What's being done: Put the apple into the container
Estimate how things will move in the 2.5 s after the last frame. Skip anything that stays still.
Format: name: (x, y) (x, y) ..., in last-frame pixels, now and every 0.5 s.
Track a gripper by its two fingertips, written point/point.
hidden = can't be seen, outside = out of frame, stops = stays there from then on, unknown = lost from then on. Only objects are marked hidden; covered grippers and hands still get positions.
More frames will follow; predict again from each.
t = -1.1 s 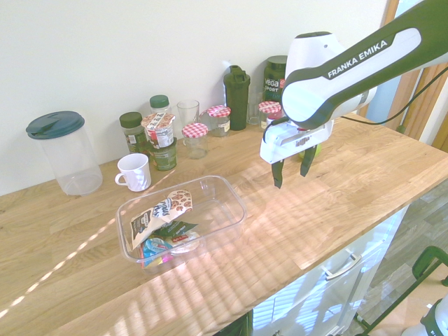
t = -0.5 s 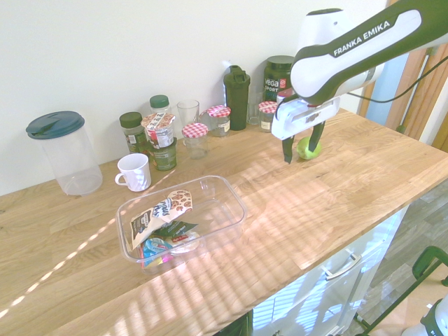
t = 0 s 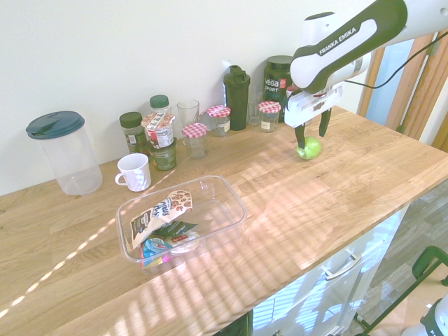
green apple: (309, 148) (309, 148) (304, 139) (297, 128) (270, 144) (231, 174)
robot gripper: (302, 148)/(321, 136) (294, 154)/(314, 142) (289, 146)/(307, 135) (284, 135)/(302, 124) (256, 153)/(274, 141) (217, 185)/(236, 170)

